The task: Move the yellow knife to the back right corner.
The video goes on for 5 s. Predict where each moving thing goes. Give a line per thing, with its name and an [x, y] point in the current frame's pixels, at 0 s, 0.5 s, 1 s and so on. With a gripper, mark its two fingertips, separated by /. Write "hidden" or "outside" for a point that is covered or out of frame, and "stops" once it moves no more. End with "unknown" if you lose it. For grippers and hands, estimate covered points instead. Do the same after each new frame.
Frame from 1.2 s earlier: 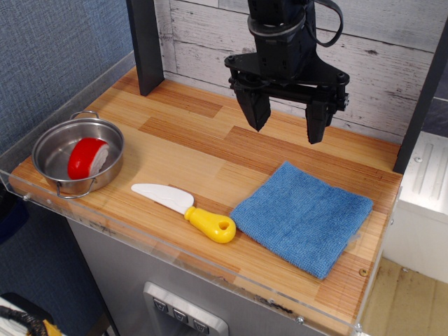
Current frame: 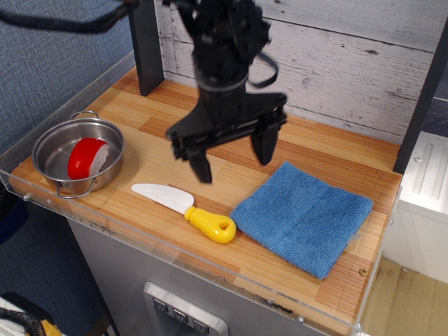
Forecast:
toy knife with yellow handle: [186, 211] [186, 211] [186, 211] [186, 211] [185, 212] [184, 214] [179, 219] [184, 209] [189, 155] [205, 101] [216, 101]
black robot gripper: [207, 183]/[265, 165] [201, 204]/[254, 179] [194, 224]/[243, 193] [174, 237]/[222, 208] [173, 243]/[219, 216] [175, 245]/[216, 221] [179, 239]/[202, 226] [183, 229]/[207, 217] [186, 174]/[212, 162] [201, 121]/[225, 109] [213, 119]/[235, 108]

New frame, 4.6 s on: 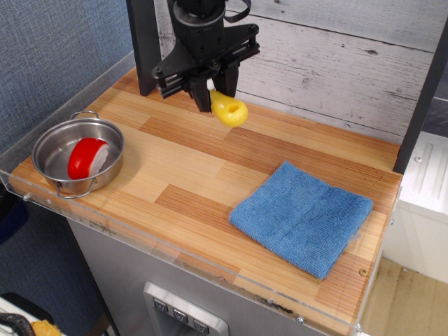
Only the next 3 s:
toy knife with yellow handle: [209, 92] [218, 103] [227, 114] [233, 123] stops
black robot gripper: [205, 112]/[228, 100] [215, 121]/[236, 110] [225, 129]/[245, 120] [232, 137]/[250, 128] [226, 141]/[251, 129] [221, 141]/[257, 124] [218, 132]/[259, 113]

